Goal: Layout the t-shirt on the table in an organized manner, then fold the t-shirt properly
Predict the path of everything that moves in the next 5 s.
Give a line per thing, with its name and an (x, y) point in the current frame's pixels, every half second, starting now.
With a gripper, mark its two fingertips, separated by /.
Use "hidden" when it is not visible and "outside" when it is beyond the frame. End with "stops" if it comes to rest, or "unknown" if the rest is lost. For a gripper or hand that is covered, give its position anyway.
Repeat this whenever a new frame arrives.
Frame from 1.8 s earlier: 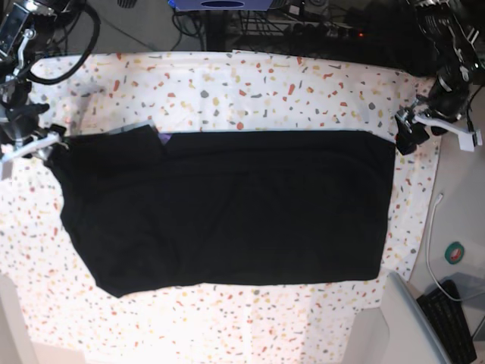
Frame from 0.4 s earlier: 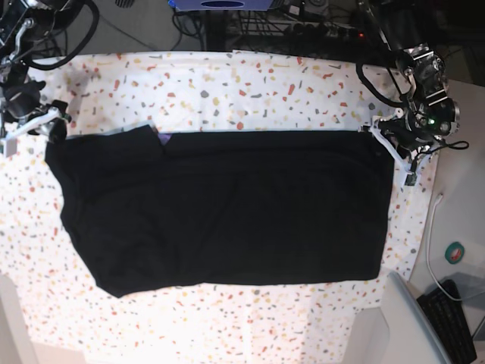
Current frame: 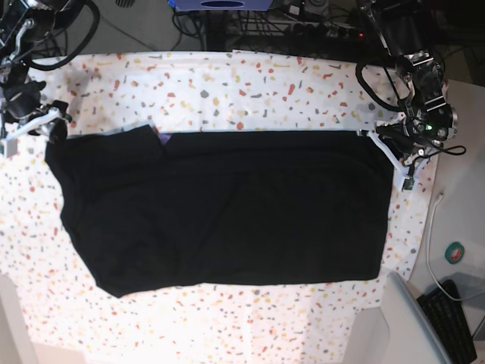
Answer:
black t-shirt: (224, 208) (227, 206) (233, 196) (239, 193) (240, 192) (240, 192) (240, 192) (240, 191) (241, 191) (231, 228) (217, 288)
robot's left gripper: (389, 156)/(378, 155) (393, 141)/(392, 141) (399, 123)/(398, 123) (406, 118)/(405, 118) (432, 91)/(401, 101) (411, 101)/(384, 115) (399, 119)/(384, 131) (393, 120)/(392, 120) (401, 122)/(400, 123) (441, 216)/(439, 217) (392, 348)/(391, 349)
robot's right gripper: (56, 146)/(38, 138) (57, 146)/(38, 138) (71, 150)/(51, 144) (87, 161)/(66, 156) (86, 159)/(65, 155) (84, 157)/(64, 152) (71, 141)/(56, 131) (64, 157)/(55, 143) (57, 149)/(57, 148) (23, 233)/(22, 231) (1, 338)/outside

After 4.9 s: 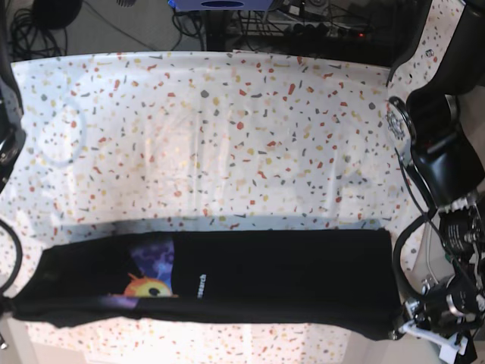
black t-shirt: (221, 279) (203, 321) (197, 302) (204, 206) (210, 174) (213, 155) (211, 154) (211, 154) (211, 154) (212, 154) (217, 152)
robot's left gripper: (401, 328)/(399, 329) outside (374, 266)/(372, 267) (382, 167)/(380, 168) (398, 112)/(396, 113) (398, 98)/(396, 99) (463, 92)/(439, 109) (456, 98)/(433, 115) (457, 98)/(433, 114) (457, 101)/(433, 118) (457, 102)/(433, 118)
robot's right gripper: (6, 319)/(5, 317) outside (2, 266)/(1, 265) (27, 142)/(26, 141) (27, 108)/(26, 107) (32, 92)/(31, 91) (12, 113)/outside (55, 212)/(30, 205) (60, 202)/(47, 198) (61, 204)/(60, 204) (73, 169)/(71, 168)

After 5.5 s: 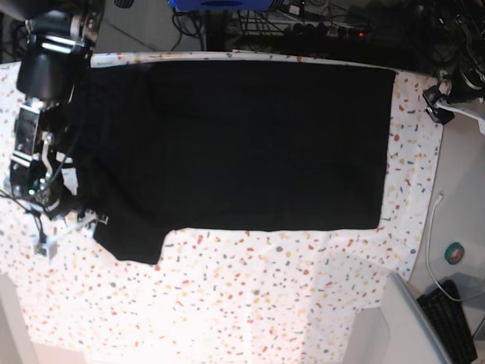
black t-shirt: (217, 152) (217, 152) (217, 152) (216, 151) (216, 151) (216, 151) (217, 144) (219, 130) stops
robot's left gripper: (460, 102)/(436, 118) (458, 99)/(435, 116) (458, 99)/(434, 115) (441, 151)/(417, 166) (397, 204)/(370, 215) (384, 207)/(368, 214) (375, 200)/(374, 200) (395, 148)/(394, 148) (413, 141)/(385, 153) (406, 164)/(379, 177) (401, 163)/(386, 170)
robot's right gripper: (90, 229)/(62, 218) (89, 219)/(64, 207) (84, 215)/(83, 215) (84, 230)/(83, 229) (77, 225)/(77, 224) stops

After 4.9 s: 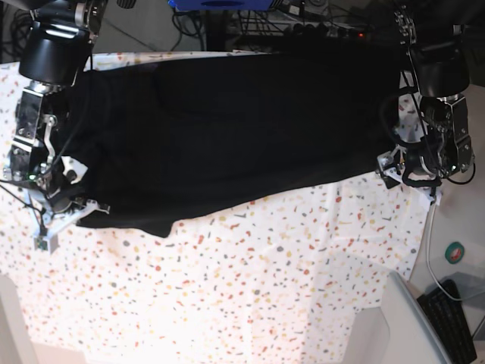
black t-shirt: (217, 130) (219, 136) (216, 150) (213, 150) (213, 141) (213, 131) (217, 125) (217, 123) stops
robot's left gripper: (401, 160)/(378, 171) (383, 187)/(383, 187) (381, 251)/(381, 251) (378, 229)/(378, 229) (386, 206)/(386, 206) (404, 171)/(403, 171) (406, 145)/(405, 145) (405, 139)/(405, 139) (404, 139)/(403, 139) (391, 135)/(390, 135) (428, 143)/(403, 145)
robot's right gripper: (76, 224)/(75, 223) (80, 224)/(79, 224) (77, 261)/(76, 261) (78, 253)/(77, 253) (82, 233)/(81, 233) (56, 199)/(55, 199) (59, 173)/(58, 173) (62, 154)/(61, 154) (61, 139)/(60, 139) (67, 133)/(66, 133) (63, 128)/(50, 125)

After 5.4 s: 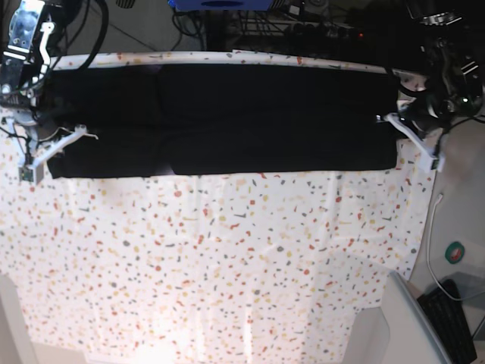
black t-shirt: (218, 121) (213, 143) (208, 165) (204, 162) (200, 159) (198, 156) (204, 155) (210, 154) (210, 153) (202, 153) (197, 153)
robot's left gripper: (396, 135)/(396, 135) (374, 136)/(374, 136) (363, 166)/(363, 166) (420, 172)/(420, 172) (410, 155)/(375, 161) (380, 165)/(346, 170) (343, 167)/(340, 167) (392, 173)/(388, 173) (302, 179)/(297, 179) (255, 169)/(250, 168) (251, 169)/(246, 168)
robot's right gripper: (60, 155)/(60, 155) (71, 146)/(71, 146) (58, 184)/(58, 184) (43, 187)/(43, 187) (44, 183)/(44, 183) (48, 182)/(48, 182) (49, 175)/(49, 175) (49, 169)/(49, 169) stops

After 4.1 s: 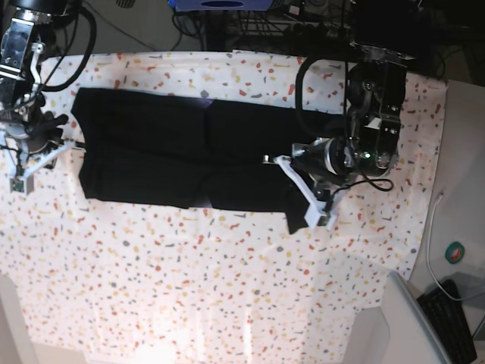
black t-shirt: (206, 153) (201, 153) (196, 153) stops
robot's left gripper: (288, 177)/(283, 176) (253, 169)/(248, 168) (251, 168)/(246, 167) (264, 171)/(227, 164) (232, 176)/(197, 164) (287, 153)/(286, 153) (264, 161)/(264, 161) (225, 156)/(224, 156) (206, 177)/(206, 177) (374, 144)/(374, 144) (350, 150)/(350, 150)
robot's right gripper: (49, 169)/(49, 169) (49, 169)/(49, 169) (51, 169)/(51, 169) (52, 169)/(52, 169) (47, 174)/(47, 174) (48, 170)/(48, 170) (47, 170)/(47, 170) (47, 170)/(47, 170) (47, 169)/(47, 169) (78, 168)/(59, 148) (90, 163)/(73, 146)

